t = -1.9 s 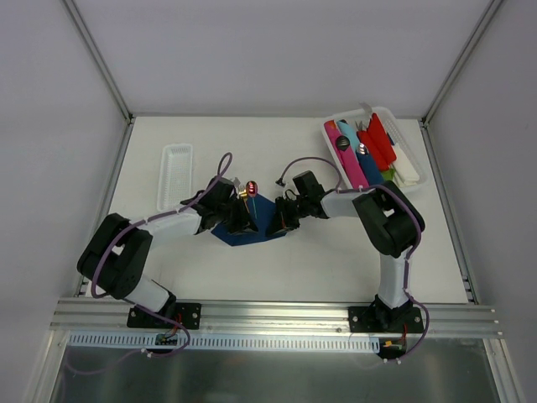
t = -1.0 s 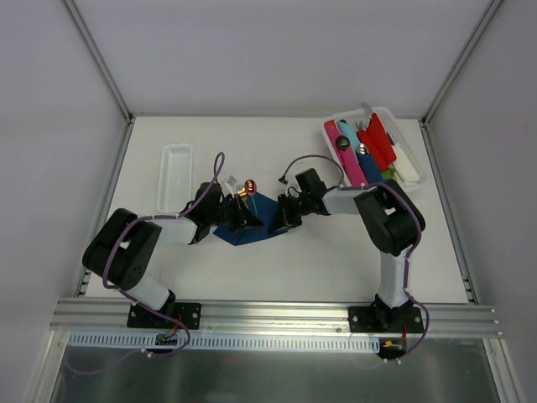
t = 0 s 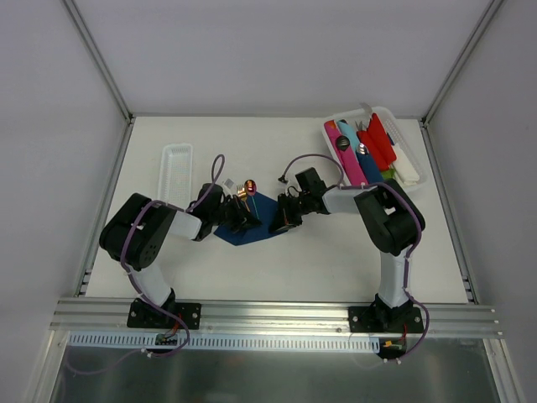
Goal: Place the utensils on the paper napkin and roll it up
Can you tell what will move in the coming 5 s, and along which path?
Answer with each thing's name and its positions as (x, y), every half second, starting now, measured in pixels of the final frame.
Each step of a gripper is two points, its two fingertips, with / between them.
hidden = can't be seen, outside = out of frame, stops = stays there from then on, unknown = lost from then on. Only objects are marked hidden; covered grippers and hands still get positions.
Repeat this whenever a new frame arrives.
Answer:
robot's right gripper: (269, 231)/(269, 231) (274, 226)/(279, 227) (286, 213)/(300, 212) (280, 213)/(290, 213) (279, 213)/(290, 216) (280, 221)/(289, 228) (281, 210)/(290, 216) (282, 203)/(290, 208) (287, 209)/(287, 209) (269, 210)/(269, 210) (264, 225)/(264, 225)

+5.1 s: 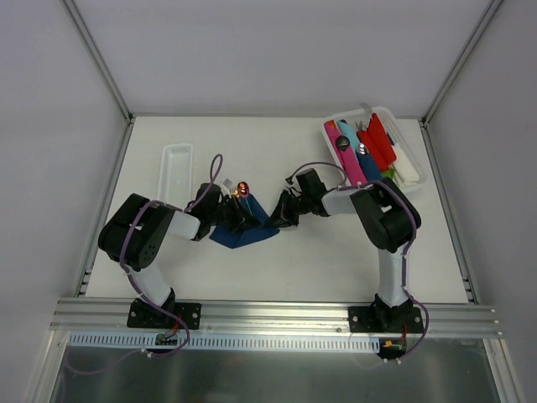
robot's left gripper: (260, 222)/(260, 222) (259, 218)/(260, 218) (256, 226)/(256, 226) (258, 225)/(258, 225) (257, 225)/(258, 225) (257, 225)/(257, 225) (254, 217)/(254, 217) (248, 233)/(248, 233) (244, 237)/(244, 237) stops
robot's right gripper: (265, 226)/(265, 226) (266, 226)/(266, 226) (266, 226)/(266, 226) (266, 225)/(266, 225) (260, 216)/(260, 216) (254, 223)/(254, 223) (254, 223)/(254, 223) (255, 224)/(255, 224) (254, 223)/(254, 223) (247, 222)/(247, 222) (240, 225)/(240, 225)

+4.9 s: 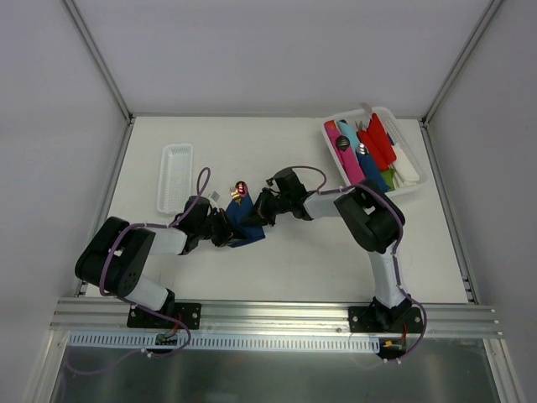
robot's left gripper: (245, 237)/(246, 237) (241, 237)/(244, 235) (232, 223)/(234, 221) (237, 213)/(239, 212) (239, 214)/(241, 213) (237, 218)/(238, 217) (237, 218)/(238, 217) (237, 218)/(238, 217) (237, 218)/(238, 217) (237, 218)/(238, 217) (233, 204)/(236, 201)
robot's right gripper: (240, 224)/(240, 224) (238, 223)/(238, 223) (237, 222)/(237, 222) (236, 225)/(236, 225) (235, 224)/(235, 224) (233, 224)/(235, 226) (251, 200)/(252, 201) (251, 219)/(251, 219) (245, 224)/(245, 224) (240, 221)/(240, 221) (239, 222)/(239, 222)

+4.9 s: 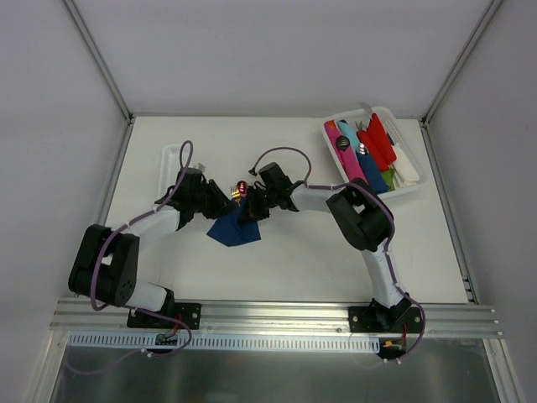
dark blue paper napkin: (236, 222) (236, 222) (236, 222) (240, 220) (248, 219) (248, 219) (250, 219) (253, 225) (255, 231) stops
shiny red spoon: (243, 207) (243, 207) (243, 207) (247, 205) (254, 203) (254, 203) hidden hidden hidden hidden hidden
gold fork: (240, 208) (240, 208) (240, 208) (243, 207) (251, 204) (251, 204) (253, 205) hidden hidden hidden hidden
robot's left gripper: (233, 209)/(236, 206) (233, 215)/(235, 213) (239, 219)/(240, 218) (235, 227)/(236, 227) (240, 219)/(240, 219) (249, 224)/(249, 223) (251, 226)/(252, 226) (248, 236)/(248, 236) (246, 238)/(247, 237) (245, 238)/(246, 237) (242, 233)/(243, 232)
robot's right gripper: (238, 222)/(238, 222) (238, 222)/(238, 222) (238, 222)/(238, 222) (242, 220)/(242, 220) (249, 218)/(249, 218) (247, 218)/(248, 218) (247, 215)/(249, 217) (261, 210)/(264, 211) (255, 214)/(258, 214) (254, 224)/(256, 225) (254, 227)/(255, 227)

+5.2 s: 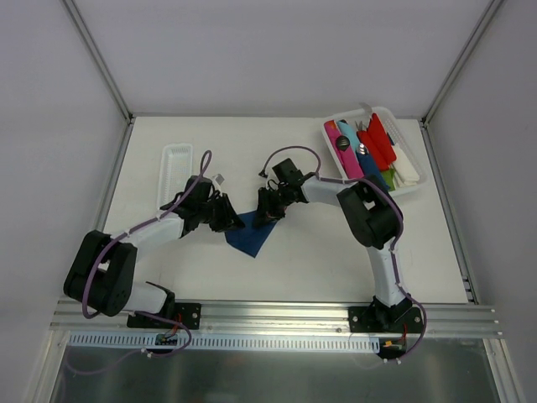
robot's right gripper: (253, 227)/(255, 227) (252, 225)/(253, 225) (253, 218)/(255, 218) (266, 212)/(268, 216) (256, 214)/(256, 215) (256, 216)/(256, 216) (252, 198)/(253, 197) (251, 233)/(251, 233) (249, 230)/(249, 230) (250, 226)/(250, 226) (249, 221)/(249, 220)

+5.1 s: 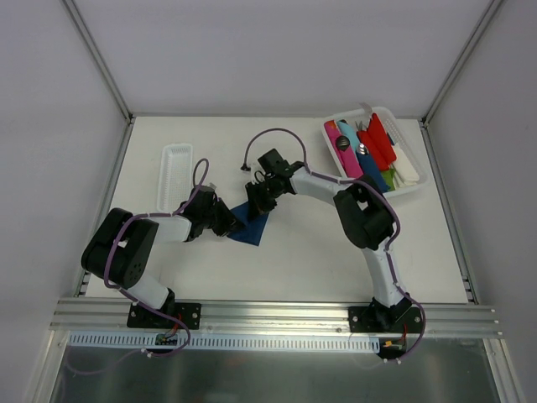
robot's left gripper: (243, 226)/(243, 226) (243, 226)/(243, 226) (242, 226)/(242, 226) (242, 226)/(243, 226) (243, 226)/(244, 226) (243, 226)/(243, 226) (242, 226)/(243, 225) (226, 218)/(230, 215) (210, 224)/(215, 221) (222, 214)/(225, 212) (225, 220)/(232, 213)
robot's right gripper: (248, 220)/(249, 220) (249, 221)/(249, 221) (254, 205)/(255, 205) (254, 202)/(255, 202) (263, 210)/(265, 213) (254, 203)/(254, 203) (254, 211)/(254, 211) stops

